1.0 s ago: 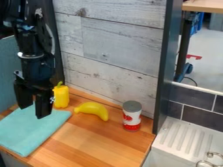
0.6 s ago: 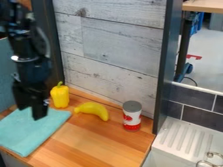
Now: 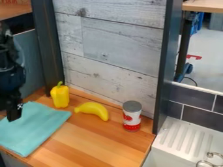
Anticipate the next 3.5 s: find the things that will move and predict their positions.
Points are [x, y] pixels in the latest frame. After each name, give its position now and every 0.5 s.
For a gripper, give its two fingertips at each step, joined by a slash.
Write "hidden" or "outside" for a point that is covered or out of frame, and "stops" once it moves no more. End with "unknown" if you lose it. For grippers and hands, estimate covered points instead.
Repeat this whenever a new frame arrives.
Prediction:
teal cloth: [28, 127] [28, 127] [28, 128] [43, 140] [85, 144] [104, 154] [106, 157] [106, 157]
black robot gripper: [0, 112]/[14, 120] [8, 116]/[21, 125] [12, 125]/[25, 134] [28, 138]/[41, 147] [70, 140]/[84, 150] [88, 150]/[103, 161] [88, 145]/[105, 154] [73, 122]/[93, 130]

